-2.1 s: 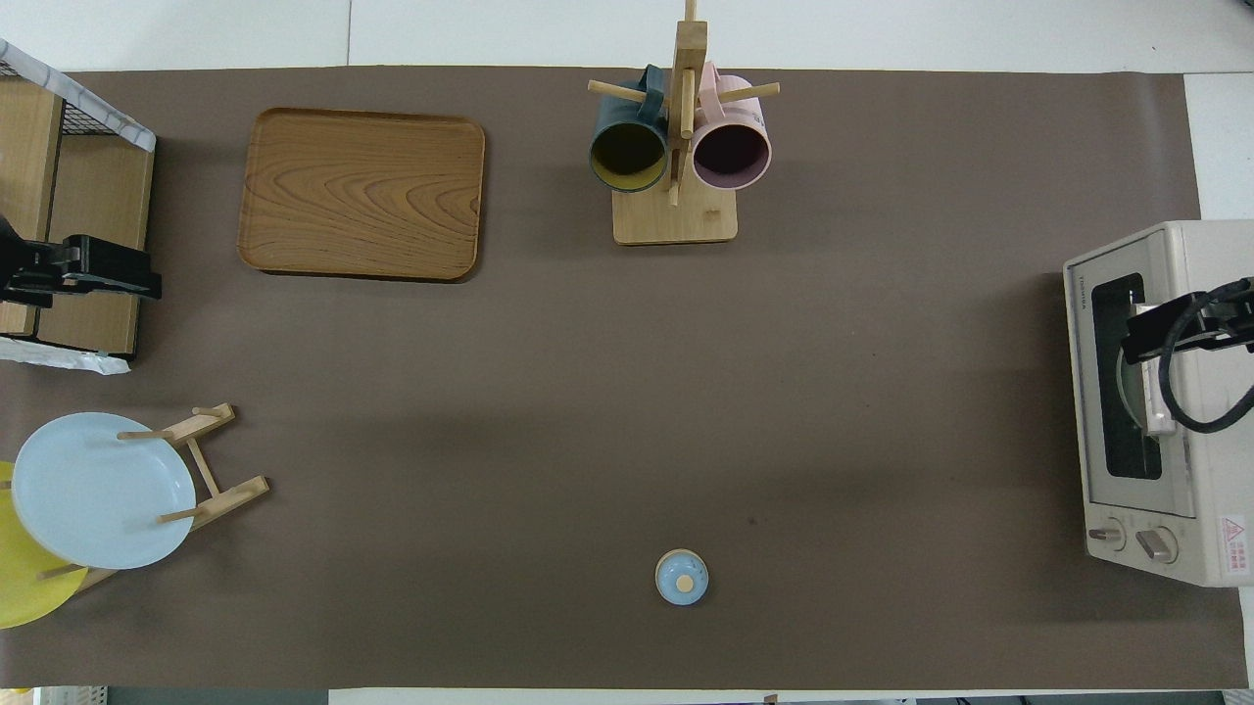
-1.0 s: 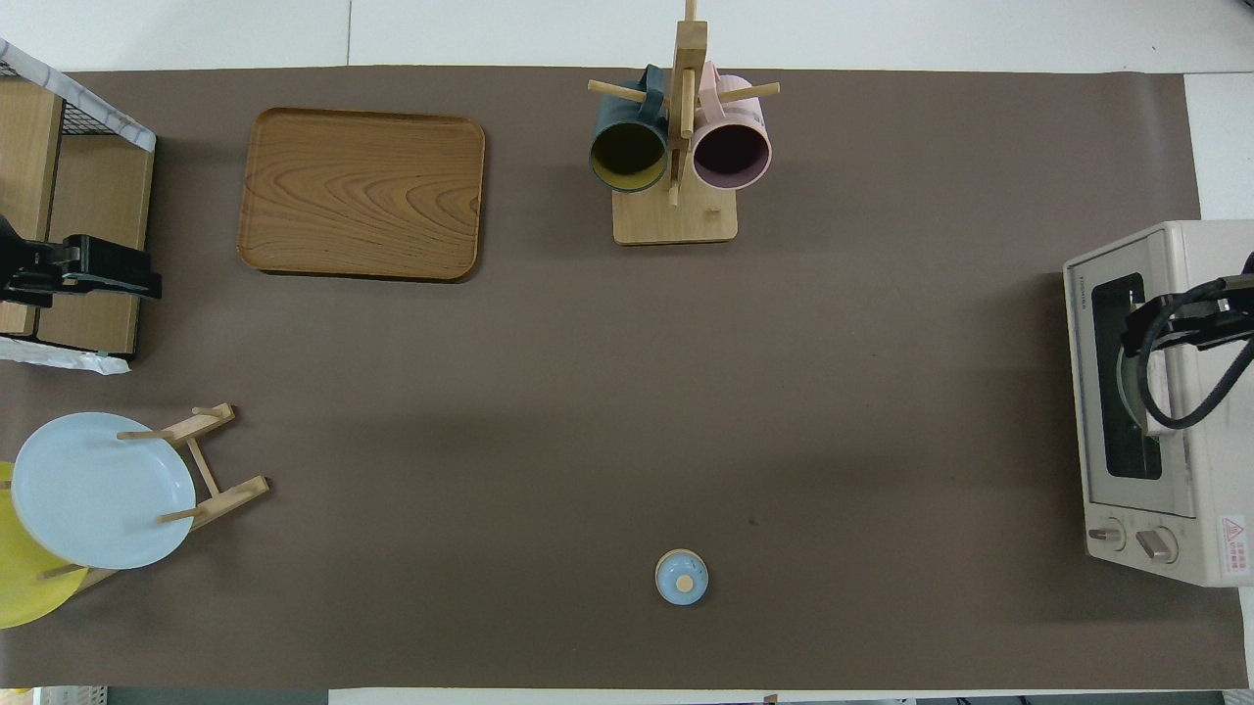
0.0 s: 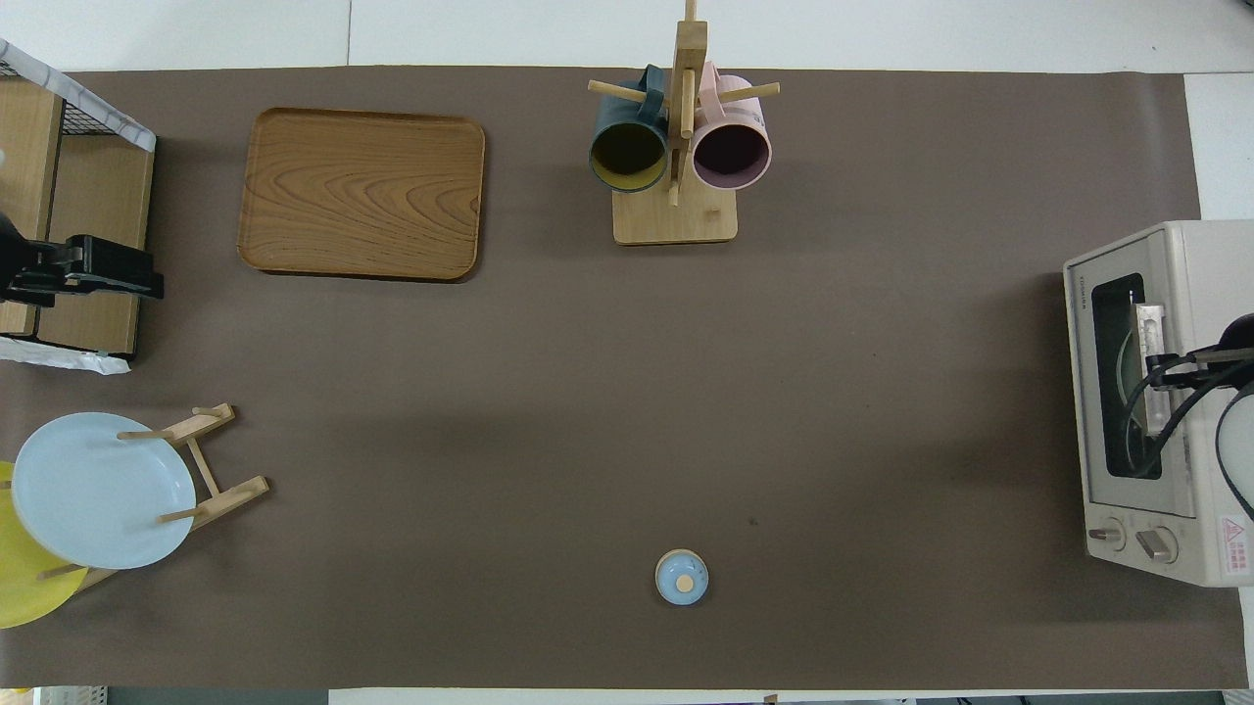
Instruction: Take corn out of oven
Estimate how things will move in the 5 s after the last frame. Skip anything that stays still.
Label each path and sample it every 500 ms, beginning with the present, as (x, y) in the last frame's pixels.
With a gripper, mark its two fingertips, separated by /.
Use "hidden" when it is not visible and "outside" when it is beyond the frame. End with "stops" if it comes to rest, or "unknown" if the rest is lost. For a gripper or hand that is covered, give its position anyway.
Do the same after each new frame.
toaster oven door with glass window: (1132, 372) (1132, 372) (1127, 373) (1112, 375) (1084, 377) (1050, 381) (1031, 382) (1021, 384) stops
pale green plate: (1185, 368) (1185, 368) (1185, 368) (1184, 368) (1182, 368) hidden hidden hidden hidden hidden (1115, 370)
robot's left gripper: (149, 284)/(45, 292) (149, 283)/(45, 292) (145, 275)/(41, 284) (174, 270)/(74, 277) (245, 270)/(153, 273) (298, 265)/(212, 266) (328, 264)/(245, 263) (353, 267)/(272, 264) (364, 271)/(285, 264) stops
robot's right gripper: (1162, 378)/(1161, 379) (1170, 380)/(1169, 380) (1163, 381)/(1162, 381) (1129, 380)/(1129, 380) (1070, 375)/(1069, 375) (979, 362)/(978, 362) (962, 363)/(961, 363) (938, 368)/(938, 368) (934, 367)/(934, 367) (927, 358)/(926, 358) (1059, 382)/(1044, 383)

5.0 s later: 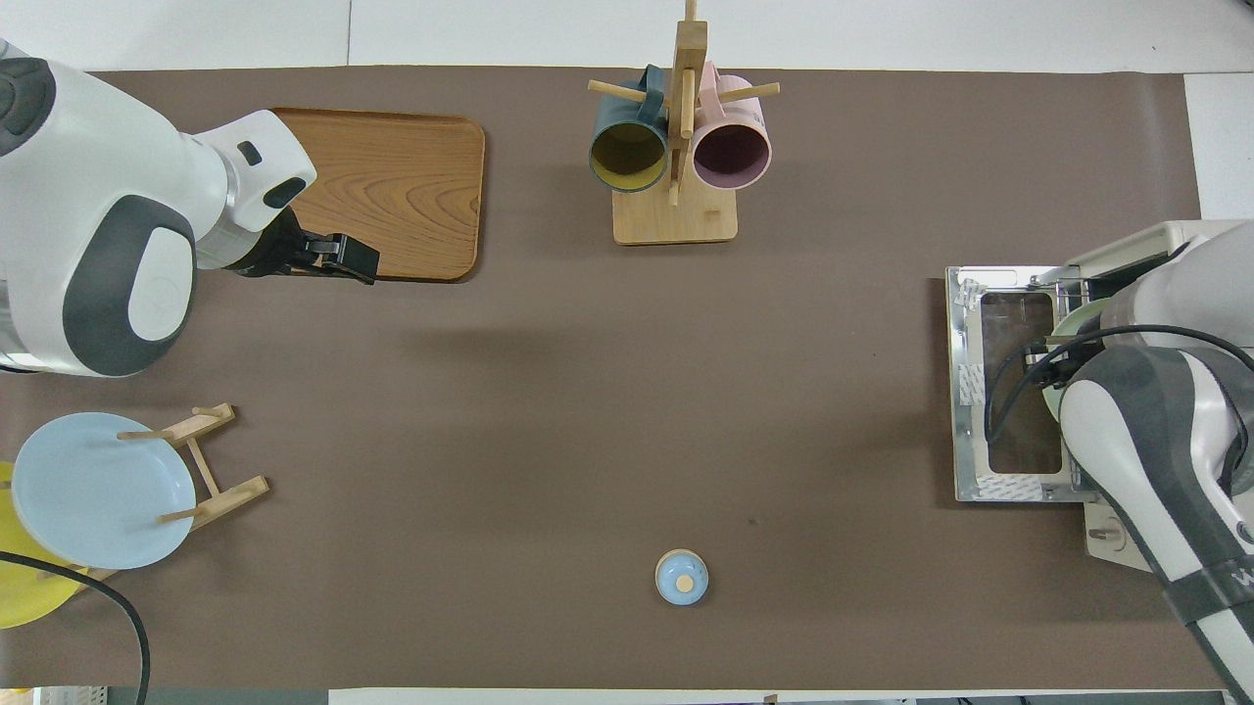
pale green plate: (1115, 370) (1115, 370) (1115, 370) (1119, 375) (1122, 385) (1107, 390) (891, 373) (713, 378) (663, 396) stops
yellow corn cob: hidden (1119, 366) (1119, 366) (1119, 366) hidden hidden (846, 366) (724, 379) (669, 399) (660, 405) (660, 405)
robot's left gripper: (366, 270)/(287, 262) (366, 270)/(288, 262) (366, 271)/(289, 262) (367, 272)/(290, 264) (368, 272)/(290, 264) (367, 270)/(290, 262) (357, 265)/(279, 258) (321, 261)/(245, 252) (304, 260)/(228, 249) (308, 257)/(231, 246) (381, 265)/(309, 251)
robot's right gripper: (1057, 381)/(1041, 381) (1062, 398)/(1042, 398) (1066, 401)/(1042, 403) (1061, 408)/(1042, 411) (1055, 400)/(1051, 402) (996, 375)/(994, 376) (798, 387)/(796, 388) (636, 391)/(634, 392) (594, 402)/(592, 402) (603, 397)/(581, 395) (789, 401)/(788, 401)

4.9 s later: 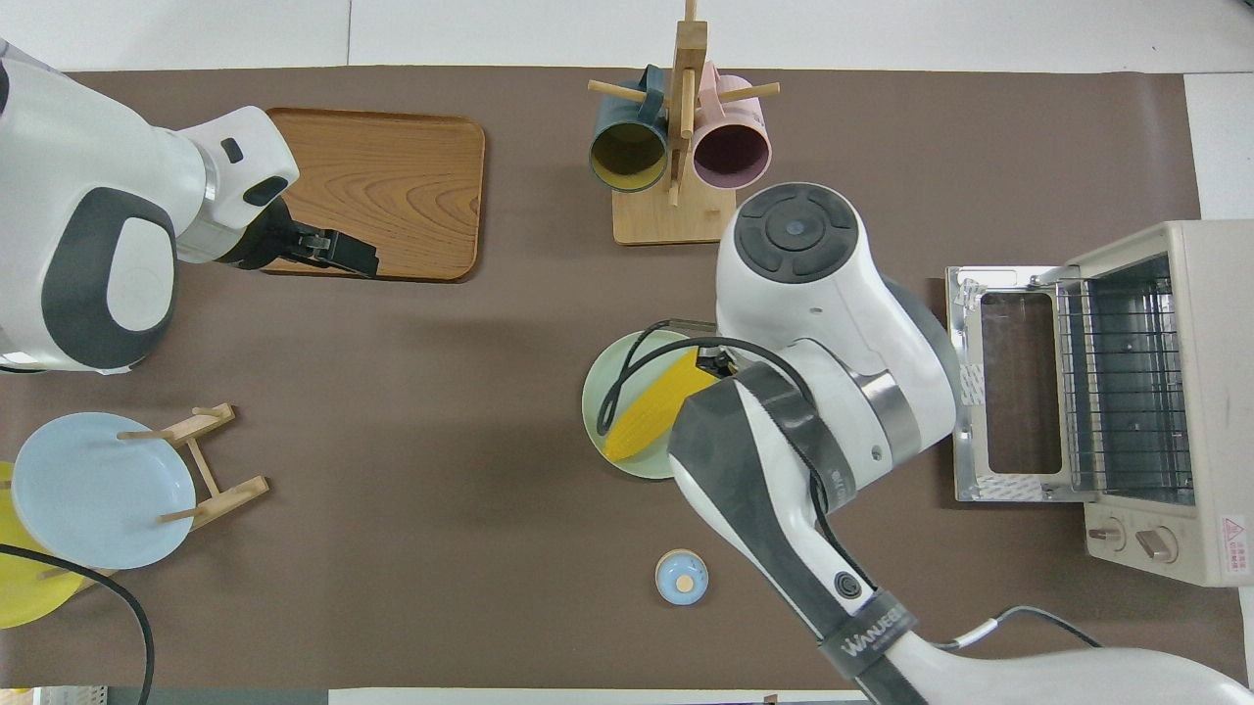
toaster oven door with glass window: (1019, 384) (1019, 384) (1019, 384) (1020, 384) (1044, 380) (1117, 374) (1129, 373) stops
yellow corn cob: (660, 405) (660, 405) (660, 405) (660, 405) (660, 405) hidden hidden (652, 398) (560, 340) (404, 250) (345, 180)
robot's left gripper: (366, 262)/(293, 250) (483, 297)/(414, 273) (611, 357)/(549, 318) (708, 424)/(655, 375) (701, 421)/(649, 372) (690, 427)/(640, 380) (691, 429)/(644, 388) (681, 418)/(649, 393) (592, 347)/(553, 328) (424, 251)/(382, 247) (364, 177)/(326, 179)
robot's right gripper: (755, 387)/(755, 387) (898, 425)/(898, 425) (922, 454)/(921, 454) (945, 450)/(944, 450) (997, 442)/(996, 442) (1141, 440)/(1140, 441) (1169, 435)/(1168, 436) (1160, 419)/(1145, 419) (1172, 402)/(1077, 404) (1169, 376)/(1064, 380) (1177, 352)/(1072, 355)

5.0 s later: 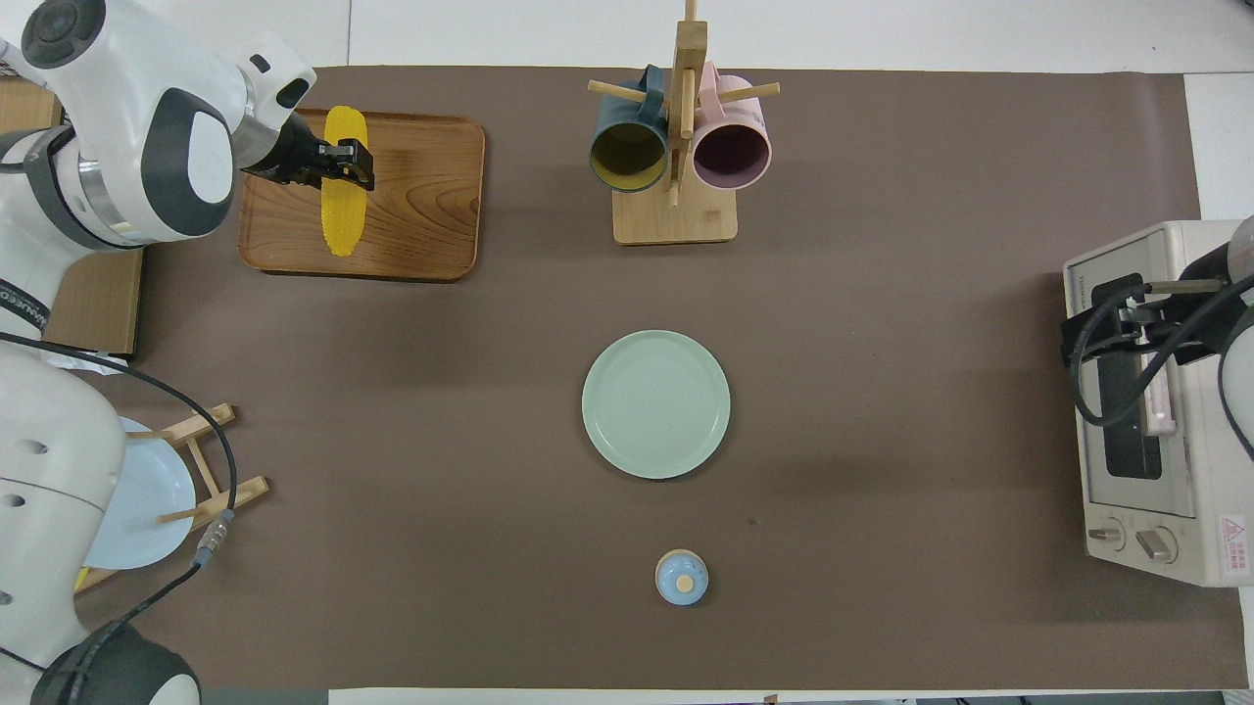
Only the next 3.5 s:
robot's left gripper: (365, 178)/(327, 180) (365, 162)/(329, 168) (365, 164)/(318, 170) (342, 144)/(274, 153) (244, 150)/(163, 163) (129, 247)/(30, 262) (120, 306)/(17, 324) (159, 295)/(59, 311)
robot's right gripper: (1176, 352)/(1071, 355) (1186, 351)/(1080, 353) (1201, 351)/(1094, 351) stops

